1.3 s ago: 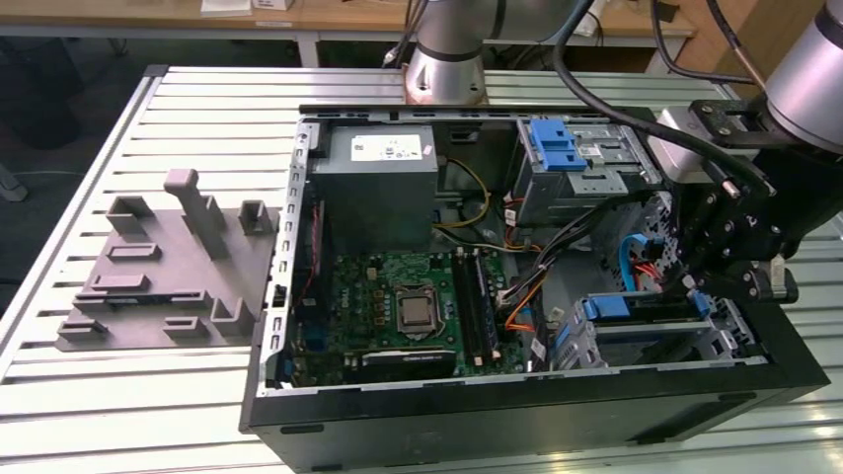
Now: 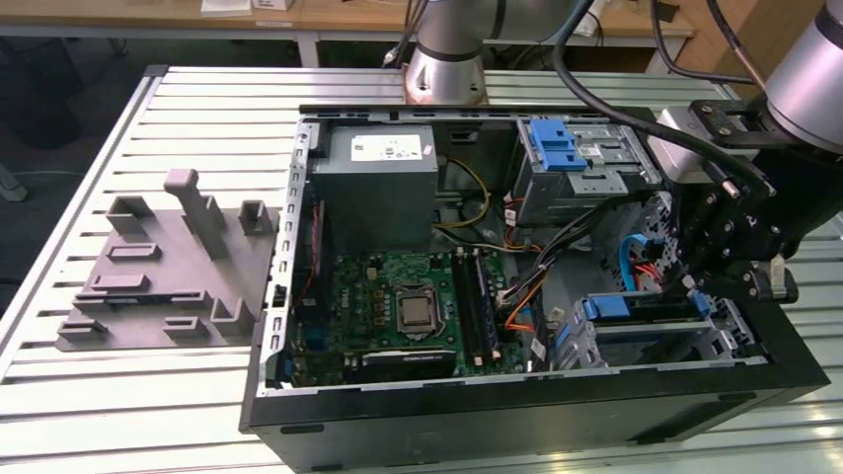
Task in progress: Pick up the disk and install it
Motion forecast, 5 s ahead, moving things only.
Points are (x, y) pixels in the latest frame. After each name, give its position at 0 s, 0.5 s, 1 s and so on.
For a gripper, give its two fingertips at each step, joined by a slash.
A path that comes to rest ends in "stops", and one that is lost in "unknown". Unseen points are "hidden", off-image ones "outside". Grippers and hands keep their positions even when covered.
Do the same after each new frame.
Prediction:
black robot gripper: (660, 278)/(668, 292) (658, 275)/(666, 290) (657, 273)/(665, 288) (655, 270)/(663, 286) (655, 265)/(663, 281) (655, 259)/(663, 275) (660, 253)/(668, 269) (653, 253)/(661, 269) (649, 250)/(657, 266) (646, 246)/(654, 263) (643, 242)/(652, 259)

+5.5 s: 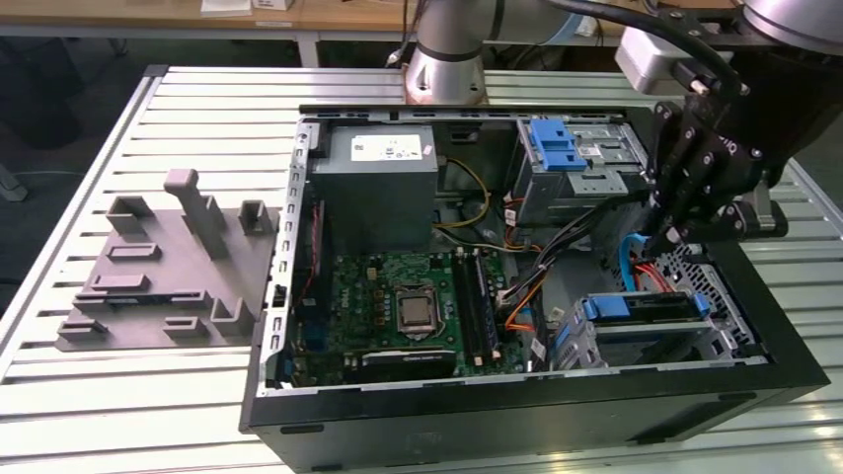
black robot gripper: (640, 238)/(649, 255) (639, 238)/(648, 255) (637, 237)/(647, 254) (637, 239)/(646, 256) (637, 240)/(645, 257) (636, 241)/(644, 258) (634, 243)/(643, 260) (634, 245)/(643, 262) (633, 250)/(642, 267) (632, 256)/(641, 273) (632, 263)/(640, 279)

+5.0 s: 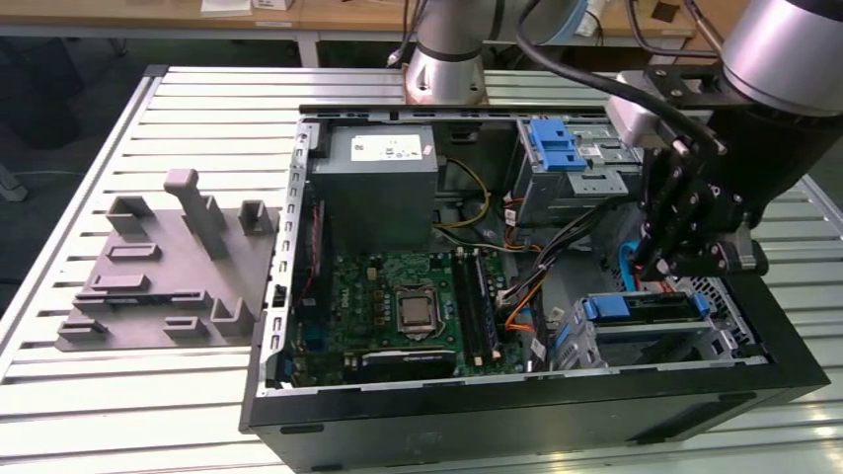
black robot gripper: (632, 263)/(640, 279) (632, 266)/(640, 281) (632, 268)/(640, 284) (632, 270)/(640, 286) (632, 272)/(640, 288) (632, 273)/(640, 289) (632, 276)/(640, 291) (632, 278)/(640, 294) stops

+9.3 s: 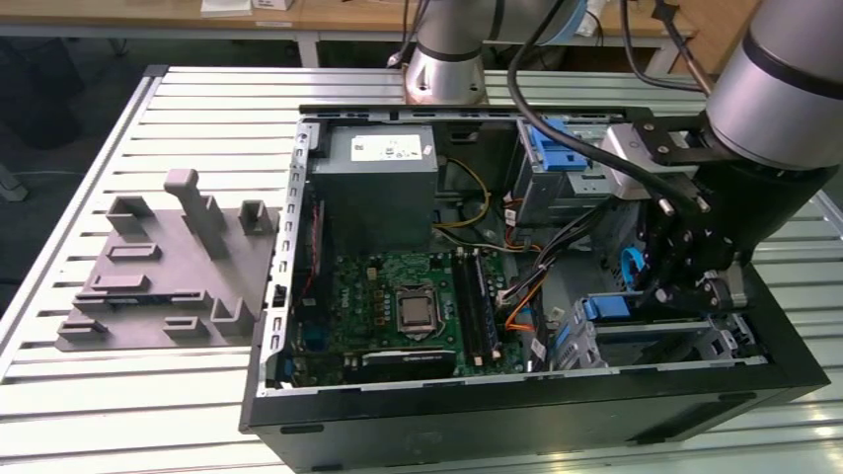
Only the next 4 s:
black robot gripper: (636, 291)/(640, 302) (638, 291)/(642, 302) (639, 291)/(643, 303) (641, 291)/(645, 303) (642, 291)/(646, 304) (643, 284)/(649, 303) (643, 275)/(652, 302) (645, 273)/(654, 296) (647, 271)/(655, 291)

